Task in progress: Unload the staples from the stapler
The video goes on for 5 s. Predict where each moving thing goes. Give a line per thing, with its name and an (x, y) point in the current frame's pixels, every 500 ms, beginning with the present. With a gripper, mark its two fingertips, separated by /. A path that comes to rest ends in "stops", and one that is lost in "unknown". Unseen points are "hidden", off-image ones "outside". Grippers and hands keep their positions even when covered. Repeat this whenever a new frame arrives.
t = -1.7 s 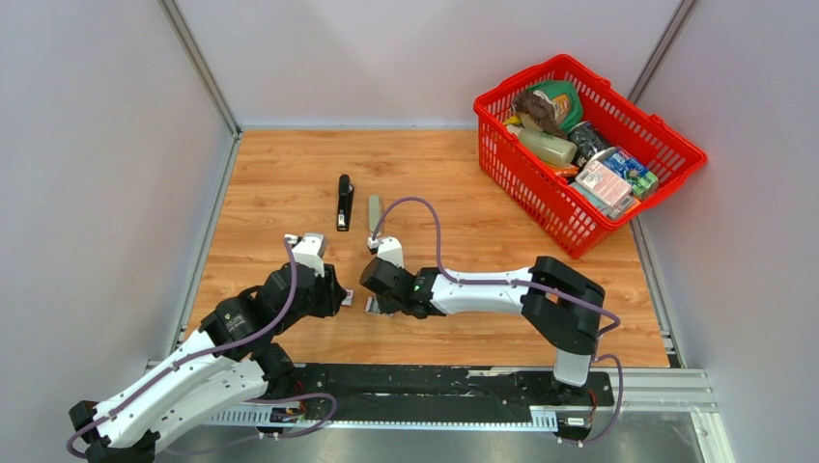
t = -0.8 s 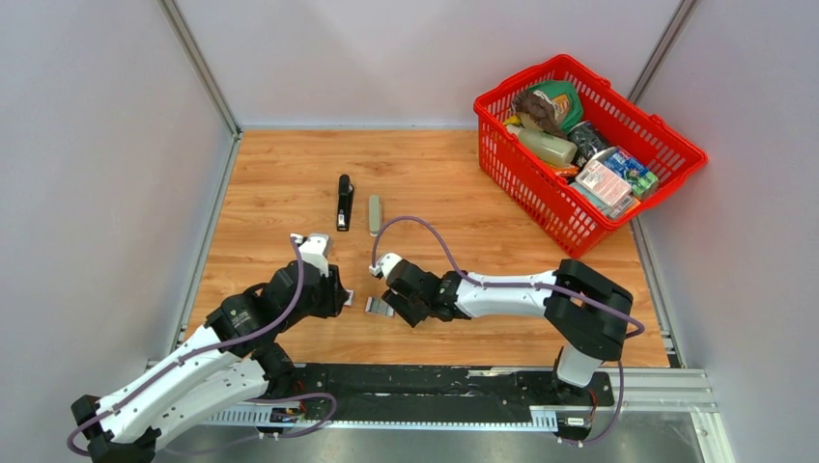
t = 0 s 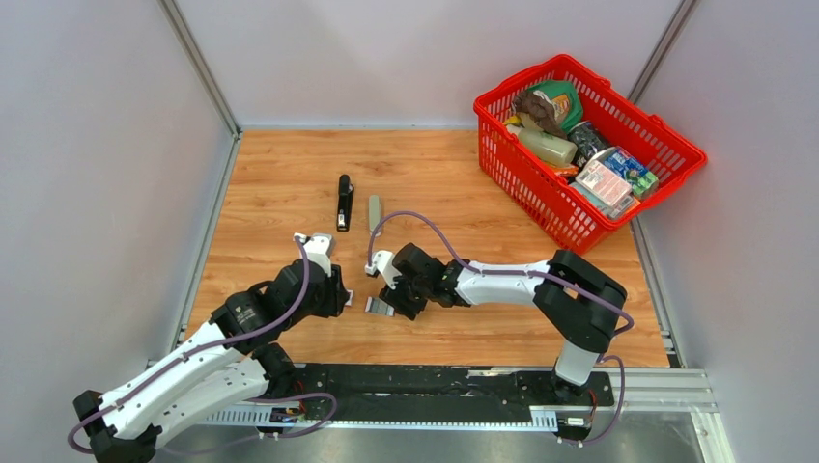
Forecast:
robot's left gripper: (336, 293)/(348, 294) (336, 293)/(348, 295) (336, 293)/(348, 295) (336, 292)/(347, 294) (329, 286)/(341, 289) stops
robot's right gripper: (397, 311)/(404, 296) (398, 308)/(404, 296) (402, 304)/(404, 298) (409, 303)/(411, 300) (386, 301)/(388, 297) (381, 305)/(383, 302) (381, 306)/(383, 302) (379, 304)/(383, 298) (379, 300)/(382, 293) (389, 296)/(393, 291) (385, 299)/(385, 299)

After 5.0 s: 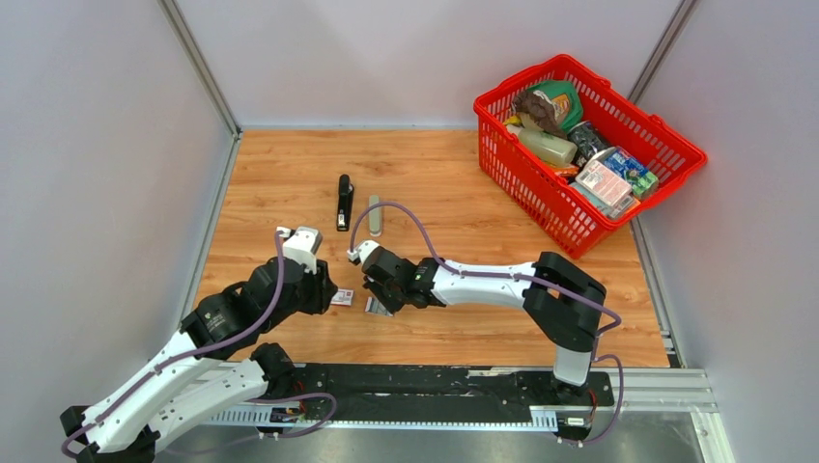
robot's right gripper: (385, 299)/(385, 299) (391, 303)/(398, 298) (395, 302)/(405, 299) (391, 303)/(403, 301) (387, 305)/(398, 304) (387, 307)/(399, 306) (388, 304)/(400, 304) (389, 304)/(401, 305) (392, 305)/(399, 305) (390, 304)/(396, 305) (392, 304)/(393, 304)

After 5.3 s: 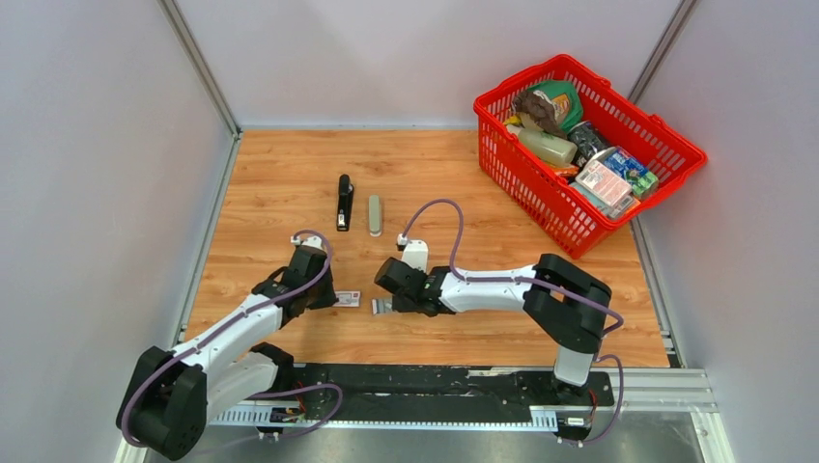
white staple box sleeve: (344, 299) (355, 303) (370, 306) stops
small tray of silver staples: (386, 306) (399, 304) (411, 306) (412, 307) (403, 307) (399, 306) (397, 306) (395, 305) (388, 305) (381, 306) (379, 306)
robot's left gripper: (333, 296)/(333, 296) (346, 302)/(346, 302) (355, 296)/(356, 296) (347, 297)/(347, 297) (355, 300)/(355, 300) (360, 298)/(360, 298) (354, 307)/(354, 307) (354, 309)/(354, 309) (356, 307)/(356, 307) stops
robot's right gripper: (400, 300)/(400, 300) (409, 298)/(409, 298) (424, 301)/(424, 301) (425, 302)/(425, 302) (415, 301)/(415, 301) (408, 299)/(408, 299) (408, 299)/(409, 299) (407, 299)/(407, 299) (401, 300)/(402, 300) (392, 301)/(392, 301) (391, 302)/(393, 302)

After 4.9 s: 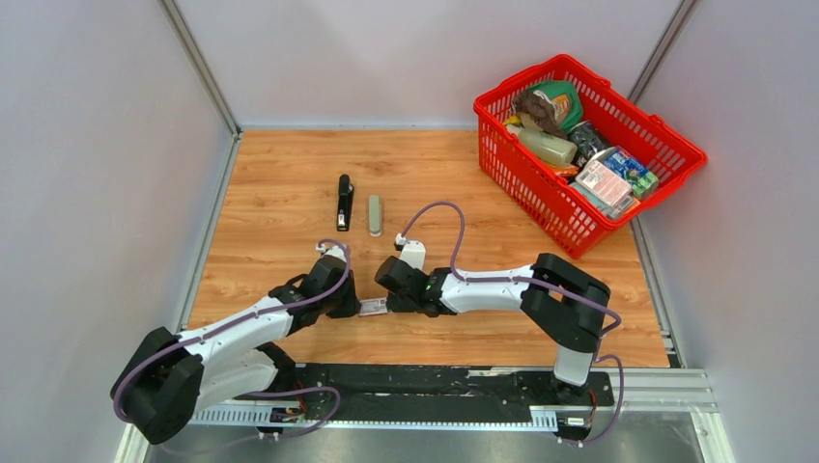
robot's right gripper: (390, 302)/(391, 302) (396, 301)/(400, 301) stops

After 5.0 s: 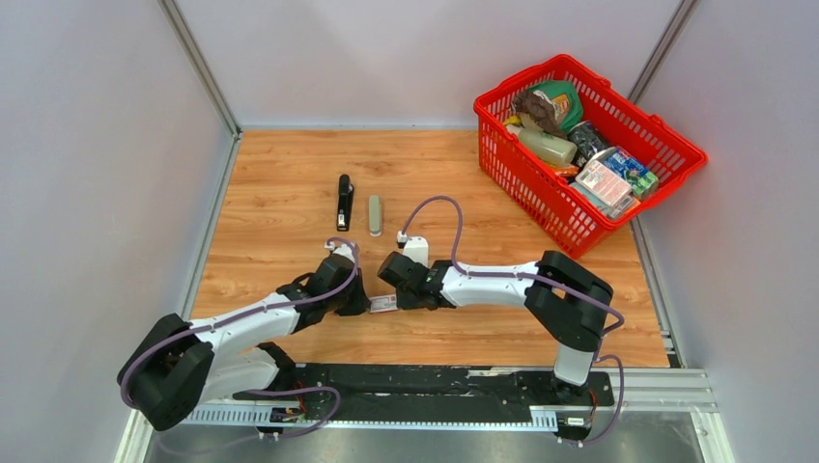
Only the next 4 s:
robot's left gripper: (369, 305)/(369, 305) (370, 304)/(370, 304) (369, 304)/(369, 304) (364, 305)/(364, 305) (356, 304)/(359, 304) (346, 271)/(364, 273) (336, 240)/(360, 245) (304, 228)/(331, 234) (298, 226)/(326, 233)
robot's right gripper: (403, 299)/(404, 299) (399, 300)/(400, 300) (396, 298)/(397, 298) (392, 301)/(397, 300) (407, 287)/(425, 285) (426, 258)/(465, 254) (456, 235)/(499, 231) (479, 217)/(526, 215) (483, 210)/(531, 208)

